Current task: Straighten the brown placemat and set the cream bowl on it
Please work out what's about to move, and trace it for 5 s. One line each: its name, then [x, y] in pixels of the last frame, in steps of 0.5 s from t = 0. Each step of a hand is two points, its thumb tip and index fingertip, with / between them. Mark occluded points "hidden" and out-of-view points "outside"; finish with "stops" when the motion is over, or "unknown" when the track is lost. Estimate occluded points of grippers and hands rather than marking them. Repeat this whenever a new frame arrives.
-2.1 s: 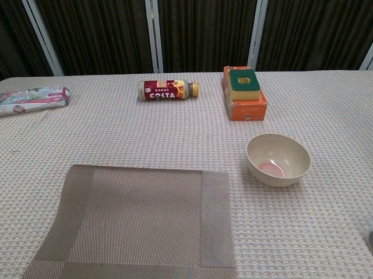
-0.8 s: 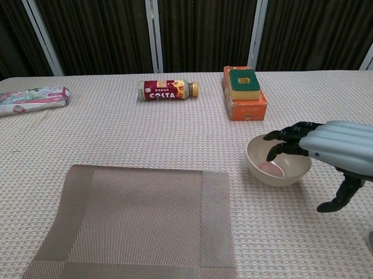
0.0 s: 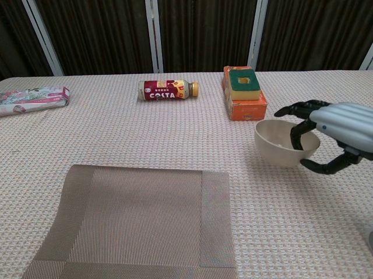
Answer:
cream bowl: [286, 143] [342, 109] [369, 134] [366, 135] stops
left robot hand: outside outside outside outside [0, 247]/[0, 224] [0, 273]/[15, 259] [4, 278]/[26, 272] [10, 278]/[32, 275] [17, 278]/[35, 277] [22, 278]/[33, 278] [31, 271]/[39, 271]
right robot hand: [301, 162]/[299, 149] [350, 126]/[348, 110] [372, 148]/[358, 112] outside outside outside outside outside outside outside outside

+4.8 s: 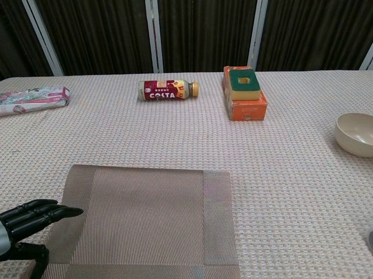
brown placemat: [143, 226] [143, 224] [138, 215] [131, 166] [140, 160] stops
left robot hand: [23, 278]/[34, 278] [42, 259]/[46, 259] [87, 128]/[89, 123] [37, 77]/[36, 67] outside outside outside outside outside outside outside
right robot hand: outside outside outside outside outside [349, 182]/[295, 118] [269, 180]/[235, 150] [255, 176]/[227, 154] [248, 179]/[221, 158] [238, 178]/[214, 158] [232, 174]/[222, 164]

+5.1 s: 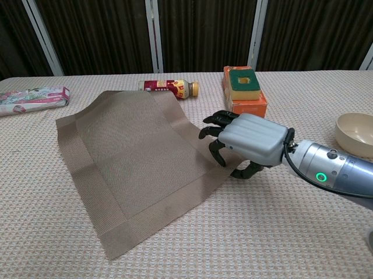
brown placemat: [140, 160] [147, 171] [201, 192] [207, 192] [205, 193] [205, 193] [205, 193] [206, 193] [210, 192] [215, 190] [217, 190]
left robot hand: outside outside outside outside outside [6, 169]/[44, 115] [41, 187]/[76, 143] [66, 199]/[99, 158] [77, 200]/[108, 164] [86, 197]/[110, 176] [93, 194]/[112, 181]
right robot hand: [231, 174]/[224, 166] [246, 184]/[241, 177] [303, 150]/[297, 146] [304, 128]/[254, 103] [335, 103]/[296, 28] outside outside outside outside outside outside

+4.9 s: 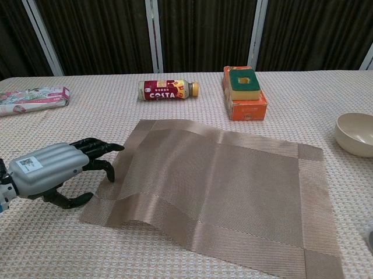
brown placemat: [217, 189] [217, 190] [218, 191] [219, 192] [220, 191] [215, 194] [200, 205] [185, 211] [177, 212] stops
left robot hand: [92, 194]/[112, 181] [95, 194]/[115, 184] [96, 195]/[115, 188] [97, 195]/[114, 190] [101, 191]/[111, 192] [89, 190]/[95, 193] [62, 214]/[69, 218] [41, 230]/[48, 234] [14, 249]/[58, 200] outside outside

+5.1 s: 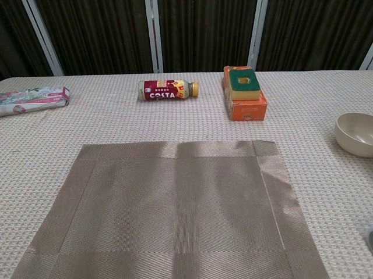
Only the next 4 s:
cream bowl: [365, 135] [365, 135] [363, 133] [344, 113] [272, 128] [191, 165] [169, 175] stops
right robot hand: outside [372, 160]/[372, 137] [372, 151]/[372, 138] [353, 139]/[359, 127] [290, 154]/[295, 143] [217, 186]/[217, 176] [206, 188]/[190, 169] [231, 175]/[177, 129] outside

